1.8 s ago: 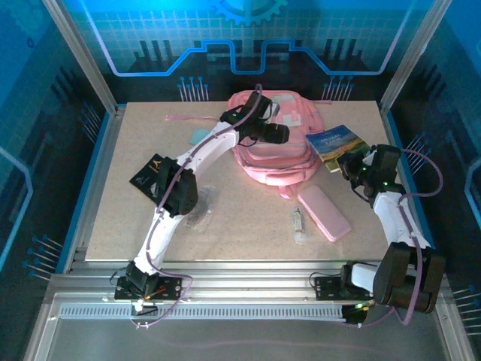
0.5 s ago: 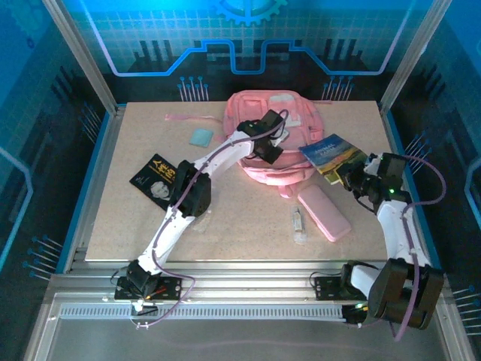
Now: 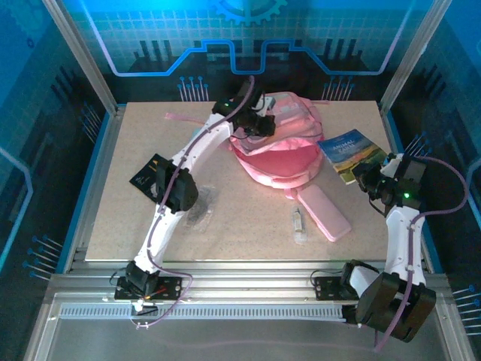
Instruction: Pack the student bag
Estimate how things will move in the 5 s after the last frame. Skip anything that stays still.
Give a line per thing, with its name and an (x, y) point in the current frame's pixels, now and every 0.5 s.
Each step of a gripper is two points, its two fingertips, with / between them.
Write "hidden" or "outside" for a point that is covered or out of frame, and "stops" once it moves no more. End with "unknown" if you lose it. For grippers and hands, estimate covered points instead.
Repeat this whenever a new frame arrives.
blue and yellow book: (352, 156) (321, 164) (286, 142) (276, 136) hidden hidden hidden hidden hidden hidden hidden
pink pencil case: (324, 213) (325, 213) (334, 215) stops
robot's left gripper: (272, 131)/(272, 131) (274, 123)/(274, 123) (276, 120)/(276, 120) (276, 122)/(276, 122) (271, 128)/(277, 126) (220, 141)/(234, 134) (163, 174)/(177, 161) (138, 192)/(148, 176) (157, 190)/(165, 178) (159, 188)/(167, 176) (155, 180)/(167, 166)
robot's right gripper: (353, 169)/(353, 171) (325, 175)/(326, 176) (287, 150)/(288, 152) (277, 141)/(285, 153) (297, 161)/(313, 171) (256, 158)/(275, 159) (199, 172)/(215, 169) (180, 182)/(195, 179) (173, 183)/(183, 182) (176, 184)/(182, 184) (184, 182)/(184, 182)

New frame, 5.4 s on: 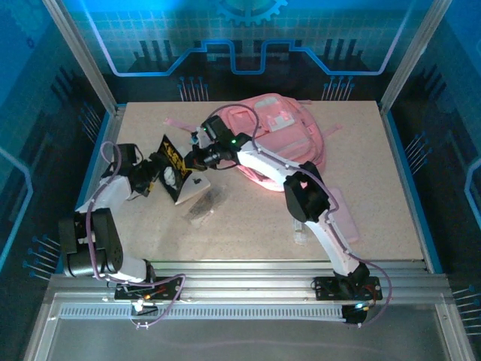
black book with portrait: (178, 171) (188, 157) (202, 155) (214, 152) (218, 150) (211, 142) (220, 137) (285, 146) (350, 154) (360, 158) (352, 160)
robot's left gripper: (153, 183)/(165, 163) (173, 175)/(179, 155) (196, 162)/(199, 151) (209, 159)/(211, 151) (209, 152)/(210, 150) (201, 134)/(202, 132) (202, 139)/(203, 136) (231, 131)/(245, 121) (269, 143)/(287, 148) (269, 160)/(283, 168) (277, 154)/(277, 154)
robot's right gripper: (184, 168)/(184, 168) (197, 154)/(197, 154) (220, 153)/(220, 153) (234, 156)/(234, 156) (235, 148)/(252, 160) (208, 148)/(219, 165) (218, 148)/(218, 149) (289, 130)/(290, 132) (362, 160)/(363, 162) (360, 168)/(361, 170) (359, 172)/(360, 174)

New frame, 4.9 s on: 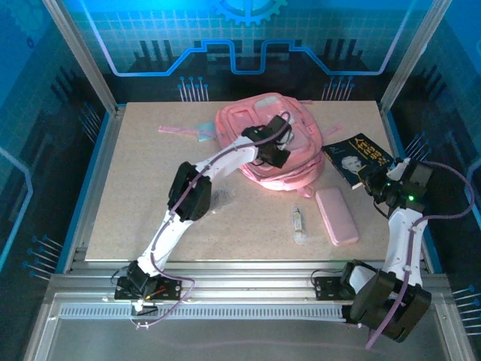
black book with portrait: (358, 160) (330, 159) (287, 137) (278, 133) hidden hidden hidden hidden hidden hidden hidden
robot's left gripper: (278, 160)/(278, 160) (272, 122)/(272, 122) (277, 122)/(277, 122) (279, 121)/(279, 121) (265, 138)/(279, 130) (220, 163)/(231, 152) (235, 158)/(235, 158) (241, 150)/(241, 150) stops
robot's right gripper: (359, 171)/(360, 174) (335, 169)/(336, 171) (288, 142)/(289, 144) (287, 140)/(298, 150) (309, 146)/(328, 155) (273, 162)/(294, 168) (260, 173)/(278, 176) (245, 190)/(257, 191) (243, 168)/(254, 169) (254, 165)/(256, 165) (262, 173)/(262, 173)

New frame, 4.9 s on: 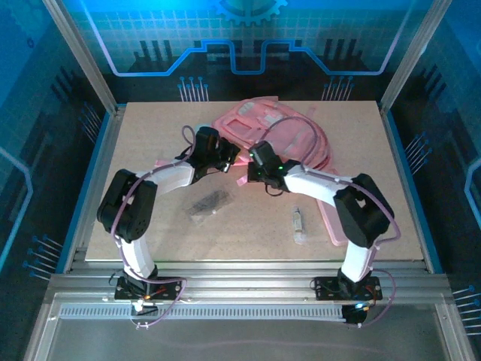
pink backpack: (274, 139) (274, 138) (276, 137) (277, 137) (273, 137) (273, 139) (272, 134) (263, 134) (257, 134) (259, 136) (260, 139)
robot's left gripper: (238, 151)/(238, 151) (238, 145)/(238, 145) (240, 135)/(240, 135) (223, 136)/(235, 119) (233, 161)/(242, 145) (243, 157)/(243, 156) (241, 150)/(242, 149) (215, 149)/(227, 134) (221, 174)/(231, 152) (239, 165)/(240, 163) (234, 166)/(235, 164)
robot's right gripper: (256, 169)/(256, 169) (283, 184)/(283, 184) (307, 182)/(308, 182) (259, 176)/(259, 176) (238, 173)/(238, 173) (262, 187)/(262, 187) (294, 177)/(295, 177) (270, 174)/(270, 174) (245, 169)/(246, 169) (250, 182)/(250, 182) (289, 186)/(289, 186)

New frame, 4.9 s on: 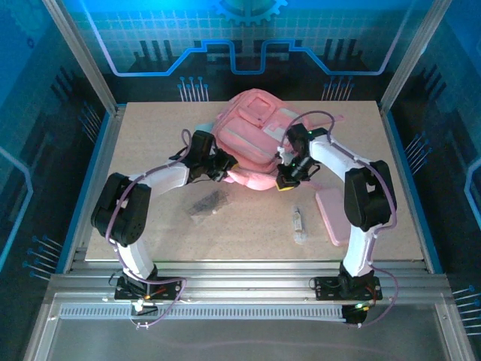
pink backpack: (260, 139) (259, 138) (263, 139) (266, 141) (267, 143) (267, 143) (276, 137) (278, 137) (273, 141) (270, 145) (268, 146)
robot's left gripper: (234, 166)/(235, 164) (233, 164)/(235, 162) (233, 164)/(235, 162) (236, 170)/(238, 169) (233, 172)/(234, 171) (232, 172)/(234, 171) (235, 157)/(247, 150) (221, 153)/(239, 147) (263, 160)/(281, 159) (276, 170)/(286, 170) (277, 179)/(287, 179)
robot's right gripper: (281, 190)/(281, 190) (309, 169)/(309, 169) (305, 163)/(321, 160) (284, 148)/(304, 150) (283, 152)/(302, 157) (269, 164)/(290, 167) (302, 157)/(317, 164) (315, 140)/(324, 147) (312, 147)/(312, 147) (308, 155)/(308, 155) (306, 155)/(306, 155)

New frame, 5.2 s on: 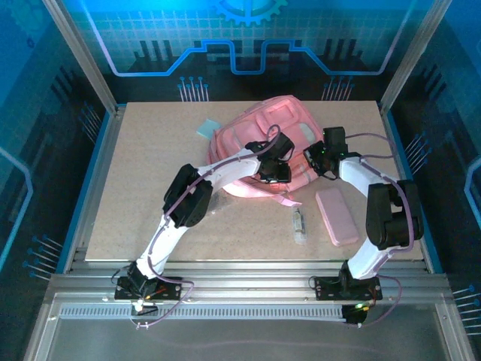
pink backpack: (268, 147) (268, 146) (268, 143) (271, 141) (275, 141) (277, 140) (279, 137) (280, 137) (282, 139) (284, 141) (285, 143)
light blue sticky note pad: (209, 129) (209, 129) (208, 121) stops
robot's left gripper: (276, 180)/(284, 180) (276, 179)/(276, 179) (265, 170)/(278, 169) (265, 166)/(266, 166) (266, 165)/(266, 165) (253, 164)/(253, 164) (247, 162)/(247, 162) (268, 156)/(268, 156) (274, 164)/(274, 164) (268, 168)/(268, 168) (247, 157)/(247, 157)
robot's right gripper: (306, 156)/(306, 156) (306, 157)/(306, 157) (302, 159)/(302, 159) (301, 162)/(301, 162) (306, 163)/(306, 163) (307, 164)/(307, 164) (314, 149)/(314, 149) (314, 138)/(321, 152) (288, 151)/(292, 165) (286, 161)/(286, 161) (297, 165)/(297, 165)

